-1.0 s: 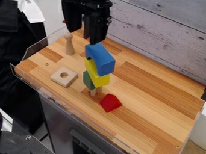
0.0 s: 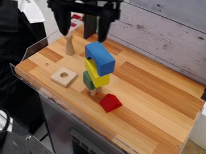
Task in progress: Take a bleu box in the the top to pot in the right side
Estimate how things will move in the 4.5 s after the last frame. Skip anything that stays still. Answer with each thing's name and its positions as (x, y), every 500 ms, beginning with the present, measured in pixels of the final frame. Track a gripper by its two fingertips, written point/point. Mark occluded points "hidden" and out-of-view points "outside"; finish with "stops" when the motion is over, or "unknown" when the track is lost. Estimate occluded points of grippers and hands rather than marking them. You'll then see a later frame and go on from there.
blue arch block: (100, 59) (100, 59) (100, 59) (100, 59) (101, 59) (103, 54) (115, 34) (136, 77) (146, 102) (151, 112)
black robot gripper: (65, 34)/(102, 41) (74, 45)/(108, 46) (83, 55)/(115, 50) (88, 61)/(116, 55) (92, 61)/(111, 58) (94, 55)/(114, 53) (104, 32)/(127, 37) (127, 72)/(146, 81) (138, 96)/(154, 107) (143, 106)/(161, 119)

